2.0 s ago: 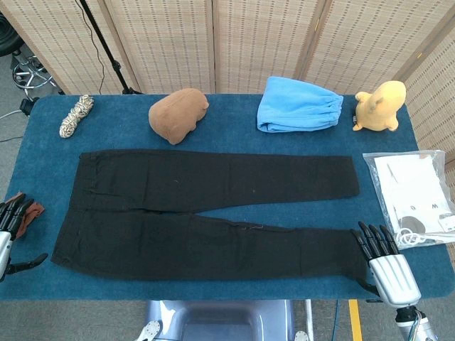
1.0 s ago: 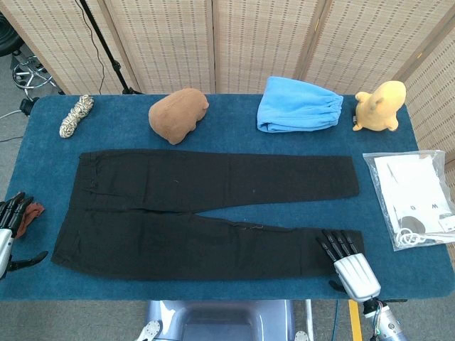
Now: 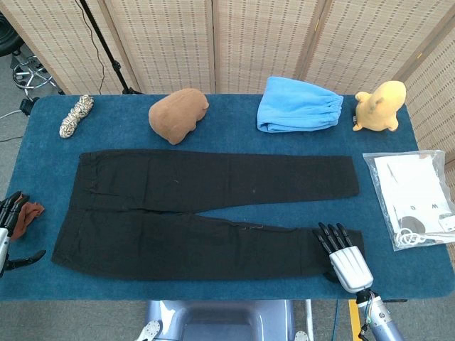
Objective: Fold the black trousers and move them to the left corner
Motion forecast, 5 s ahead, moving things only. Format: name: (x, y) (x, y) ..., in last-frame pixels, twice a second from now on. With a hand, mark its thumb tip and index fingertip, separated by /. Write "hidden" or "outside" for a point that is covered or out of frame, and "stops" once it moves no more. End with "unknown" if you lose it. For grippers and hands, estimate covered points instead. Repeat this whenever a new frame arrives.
left robot hand: (45, 251)/(28, 197) (48, 252)/(34, 197) (51, 254)/(39, 199) (56, 262)/(58, 210) (56, 277)/(69, 228) (58, 281)/(72, 236) (68, 268)/(79, 229) (71, 269)/(82, 233) (72, 263)/(79, 242) (74, 255)/(80, 244) (75, 242)/(80, 234)
right robot hand: (324, 274)/(314, 230) (322, 273)/(318, 245) (322, 268)/(319, 250) (322, 266)/(319, 251) (321, 265)/(318, 250) (321, 263)/(318, 249) (321, 263)/(318, 248) (321, 262)/(318, 248) (321, 262)/(318, 248) (321, 262)/(318, 248) (318, 256)/(318, 241)

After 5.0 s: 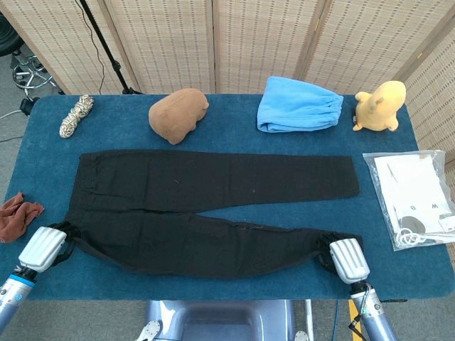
black trousers: (196, 212) (196, 202) (199, 196) (207, 189) (208, 185) stops
left robot hand: (75, 242)/(80, 234) (78, 224)/(83, 212) (82, 208)/(87, 195) (86, 194)/(89, 182) (91, 183)/(93, 172) (95, 176)/(97, 164) (95, 172)/(96, 159) (97, 173)/(98, 160) (97, 171)/(99, 158) (96, 170)/(97, 157) (93, 167)/(95, 153)
right robot hand: (318, 256)/(318, 241) (321, 232)/(321, 220) (321, 215)/(321, 201) (323, 201)/(323, 188) (326, 191)/(327, 177) (329, 185)/(330, 170) (334, 180)/(335, 166) (331, 175)/(333, 162) (322, 173)/(325, 160) (317, 171)/(320, 151) (323, 178)/(327, 139)

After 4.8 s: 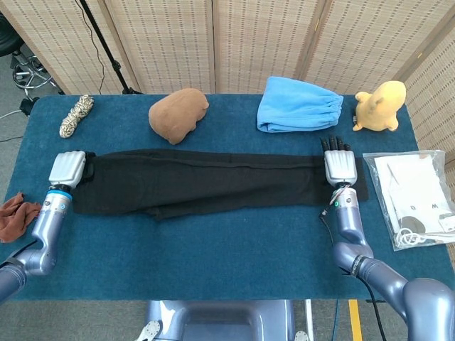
left robot hand: (93, 168)/(95, 155) (94, 165)/(95, 151) (93, 162)/(95, 148) (97, 163)/(97, 136) (101, 167)/(101, 128) (101, 191)/(104, 147) (90, 219)/(95, 175) (83, 226)/(88, 186) (85, 220)/(90, 182) (89, 215)/(95, 179) (90, 210)/(97, 176)
right robot hand: (317, 174)/(322, 139) (332, 183)/(334, 139) (344, 189)/(346, 141) (348, 189)/(349, 141) (350, 191)/(351, 142) (354, 198)/(354, 148) (366, 218)/(368, 170) (373, 242)/(379, 193) stops

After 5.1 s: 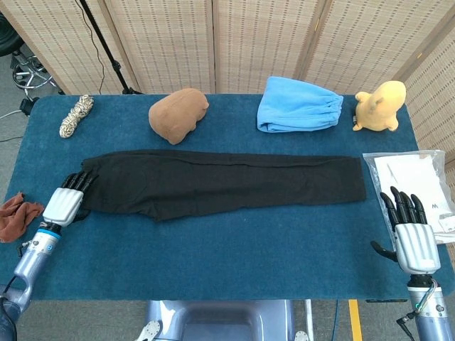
black trousers: (210, 182) (210, 182) (209, 182) (202, 184) (188, 188) (179, 193) (193, 193) (210, 191) (223, 190) (231, 189) (232, 192)
left robot hand: (90, 209)/(97, 175) (91, 208)/(94, 183) (87, 205)/(92, 191) (69, 200)/(75, 188) (40, 198)/(47, 188) (33, 195)/(40, 184) (73, 180)/(82, 170) (148, 180)/(155, 168) (215, 178)/(224, 166) (250, 179)/(258, 168) (260, 171)/(280, 152)
right robot hand: (371, 242)/(381, 193) (371, 242)/(381, 193) (370, 243)/(380, 193) (369, 242)/(380, 192) (368, 243)/(379, 192) (366, 243)/(377, 193) (369, 242)/(380, 192) (371, 240)/(386, 190) (382, 234)/(400, 184) (386, 235)/(405, 185) (383, 236)/(400, 185)

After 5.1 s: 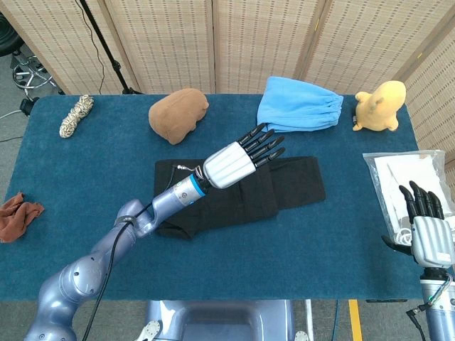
left robot hand: (262, 169)/(284, 149) (210, 183)/(232, 163) (130, 202)/(157, 175) (135, 215)/(165, 193) (154, 212)/(169, 201) (161, 211)/(174, 200) (164, 210)/(178, 200) (164, 210)/(181, 198) (168, 210)/(183, 198) (168, 210)/(178, 202) (161, 210)/(169, 201)
right robot hand: (382, 237)/(400, 185) (380, 237)/(396, 188) (373, 239)/(387, 190) (375, 240)/(387, 190) (378, 239)/(392, 189) stops

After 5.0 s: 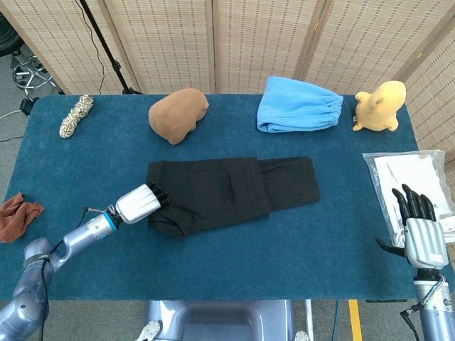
black trousers: (225, 193) (191, 201) (165, 209) (166, 210) (181, 204) (194, 199) (202, 197) (205, 199) stops
left robot hand: (161, 210)/(169, 201) (124, 218)/(133, 209) (97, 229)/(105, 220) (106, 223)/(114, 215) (150, 207)/(158, 198) (191, 205)/(198, 196) (216, 204)/(223, 196) (233, 204)/(249, 191) (207, 205)/(230, 189) (167, 212)/(189, 197) (159, 222)/(179, 207)
right robot hand: (377, 239)/(392, 189) (372, 242)/(384, 192) (373, 241)/(385, 191) (376, 239)/(389, 190) (378, 239)/(393, 189) (380, 237)/(397, 188) (384, 237)/(401, 187) (385, 237)/(403, 187) (383, 237)/(401, 187) (379, 239)/(395, 189) (378, 239)/(393, 190)

